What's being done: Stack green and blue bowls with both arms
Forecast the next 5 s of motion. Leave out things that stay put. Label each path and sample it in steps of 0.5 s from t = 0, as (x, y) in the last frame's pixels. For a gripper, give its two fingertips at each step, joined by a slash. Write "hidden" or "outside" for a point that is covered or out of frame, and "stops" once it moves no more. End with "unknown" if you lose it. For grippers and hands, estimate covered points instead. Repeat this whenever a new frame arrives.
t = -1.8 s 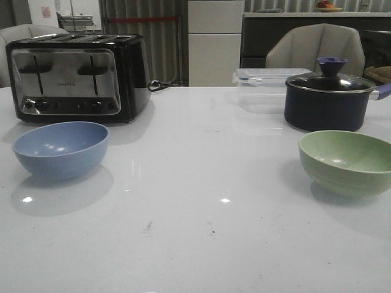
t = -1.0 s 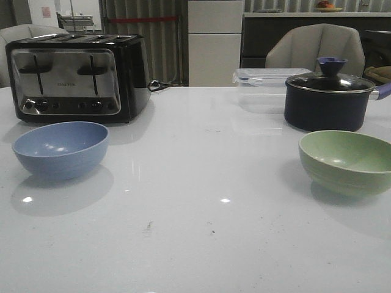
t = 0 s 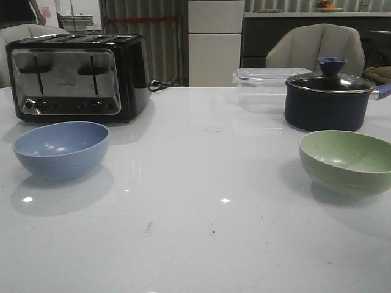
green bowl: (349, 163) (349, 163) (349, 163) (349, 163) (348, 163) (344, 162) (252, 164) (198, 179) (189, 199) stops
right gripper: outside outside outside outside (378, 157)/(390, 156) (380, 165)/(390, 162) (288, 162)/(304, 158) (230, 172)/(257, 168) (228, 162)/(266, 158) (261, 74)/(304, 71) outside

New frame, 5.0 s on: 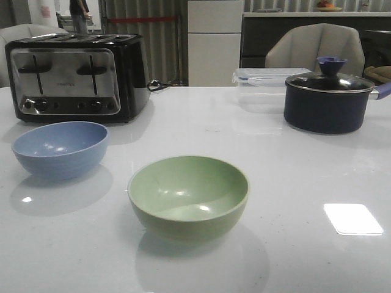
blue bowl: (61, 150) (61, 150) (61, 150) (61, 150) (61, 150) (55, 150) (113, 112) (169, 122) (181, 167) (187, 179) (188, 181)
left gripper: outside outside (3, 119)/(0, 119) (19, 134)/(2, 134) (35, 149)/(4, 149) (24, 141)/(9, 139) (80, 101)/(66, 101) (135, 109)/(120, 109) (147, 148)/(133, 146) (153, 162)/(138, 159) (147, 110)/(125, 108)

